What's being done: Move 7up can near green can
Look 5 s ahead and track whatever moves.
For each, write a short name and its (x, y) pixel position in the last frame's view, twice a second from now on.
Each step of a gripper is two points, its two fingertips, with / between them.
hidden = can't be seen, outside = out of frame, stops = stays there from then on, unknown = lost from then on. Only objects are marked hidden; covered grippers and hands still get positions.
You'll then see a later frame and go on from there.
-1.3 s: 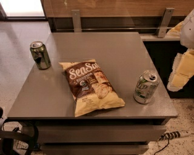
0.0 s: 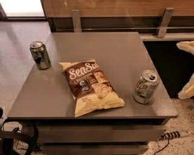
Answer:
silver 7up can: (146, 87) (146, 87) (146, 87) (146, 87) (146, 87) (146, 87) (146, 87) (147, 83) (152, 64) (142, 34) (123, 19)
white gripper with yellow fingers: (178, 45)/(180, 96) (168, 52)/(172, 101) (160, 56)/(162, 101) (156, 58)/(156, 104) (152, 64)/(149, 108) (145, 70)/(143, 95) (142, 72)/(140, 90) (143, 68)/(141, 85) (148, 48)/(145, 65) (137, 19)/(134, 33) (117, 5)/(114, 14)

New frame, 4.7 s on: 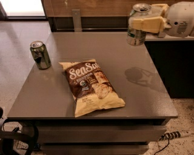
silver 7up can: (139, 25) (115, 16) (92, 16) (89, 16) (75, 26) (68, 36) (60, 46) (58, 48) (58, 49) (58, 50) (58, 51)
white gripper with yellow fingers: (133, 10)/(130, 22) (108, 2)/(105, 10) (85, 4)/(83, 12) (82, 4)/(79, 13) (69, 15)/(66, 22) (61, 26)/(58, 34) (54, 35)/(51, 44) (52, 38)/(49, 46) (52, 38)/(48, 48) (56, 36)/(45, 51) (60, 33)/(43, 54)

